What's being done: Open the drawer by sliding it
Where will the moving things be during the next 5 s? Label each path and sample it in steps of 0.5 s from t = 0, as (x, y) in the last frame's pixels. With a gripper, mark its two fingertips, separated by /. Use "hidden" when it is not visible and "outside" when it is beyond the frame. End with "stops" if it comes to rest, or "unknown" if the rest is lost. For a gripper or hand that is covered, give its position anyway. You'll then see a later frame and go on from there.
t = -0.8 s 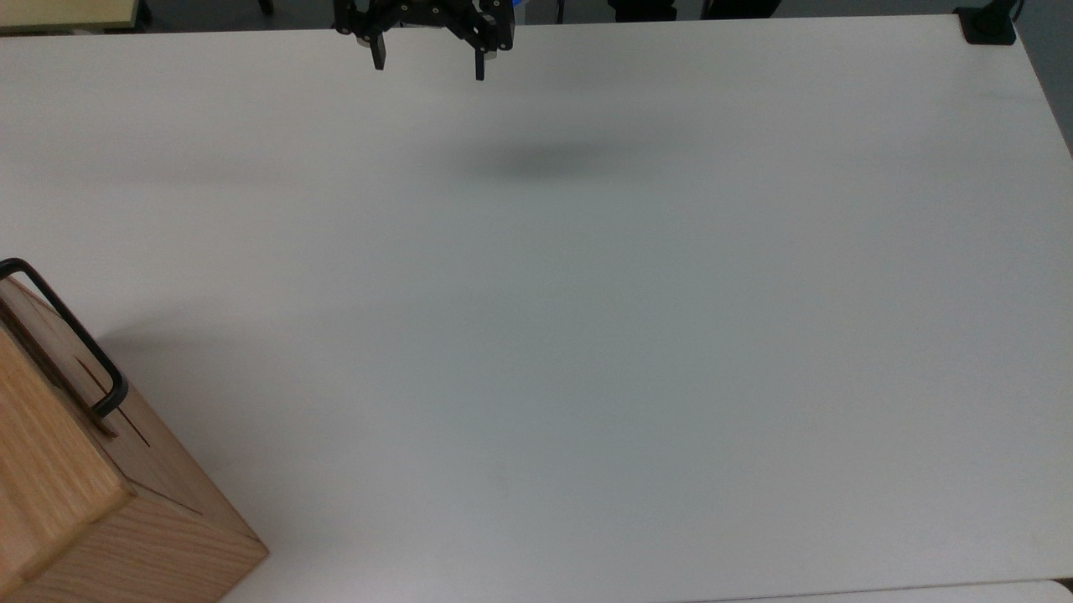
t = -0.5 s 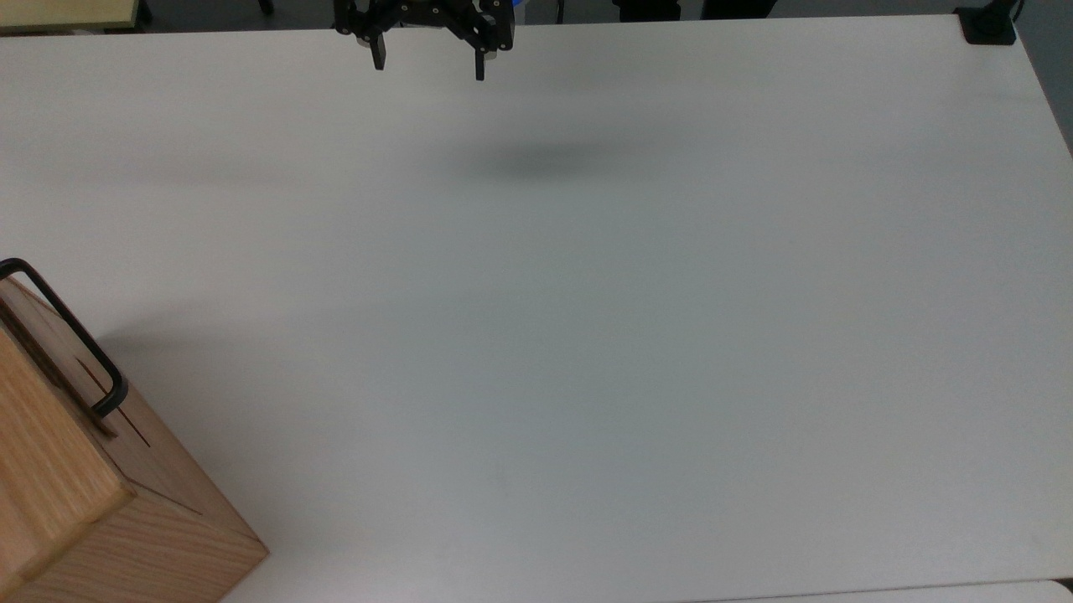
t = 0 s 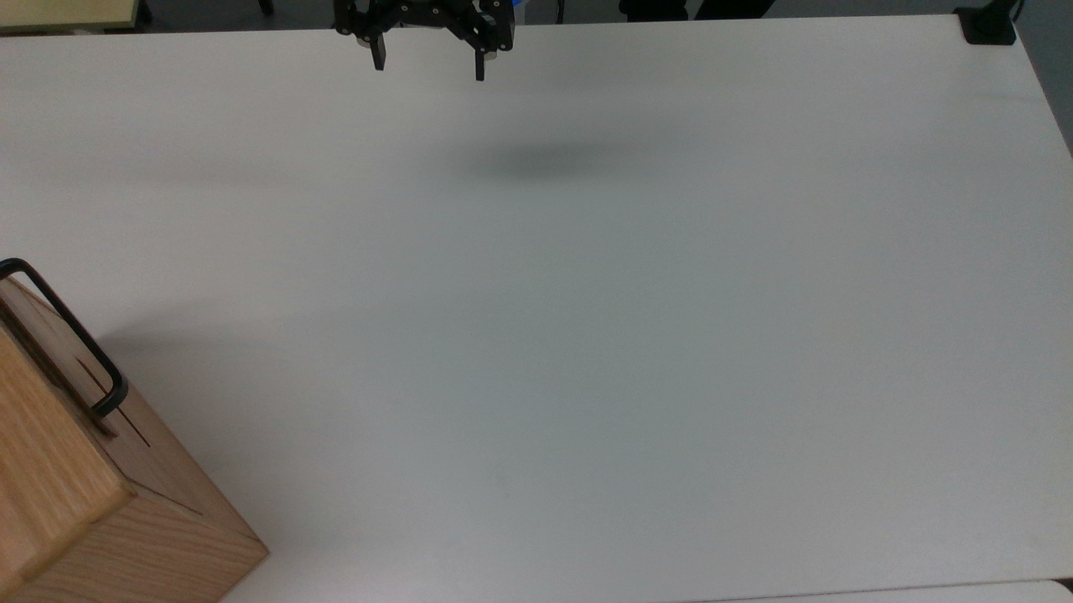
gripper: (385, 63)/(477, 73) (360, 115)/(455, 115) (198, 198)/(307, 200) (51, 273)/(172, 286) (34, 315)/(140, 323) (52, 346)/(126, 342) (66, 355)/(105, 352) (63, 347)/(103, 345) (67, 337)/(96, 334) (51, 331)/(83, 330) (61, 330)/(79, 330)

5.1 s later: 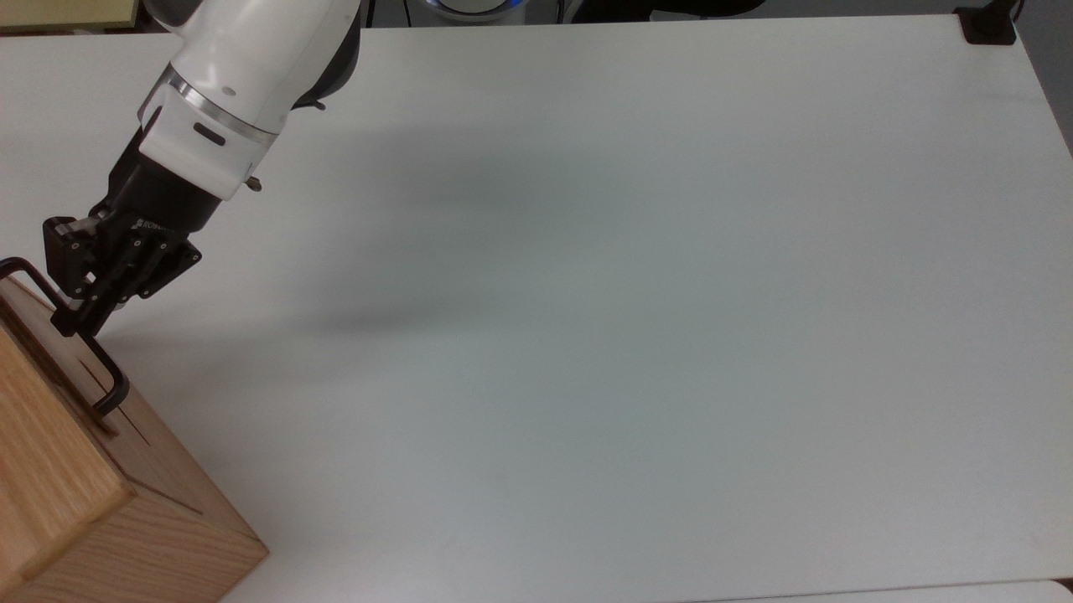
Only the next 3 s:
wooden drawer with black handle: (33, 395) (70, 367) (127, 322) (145, 307) (159, 295) stops
gripper: (62, 329)/(80, 329) (131, 281)/(147, 282) (222, 224)/(237, 225) (257, 211)/(274, 213) (321, 204)/(383, 208) (407, 132)/(489, 132) (438, 66)/(530, 61)

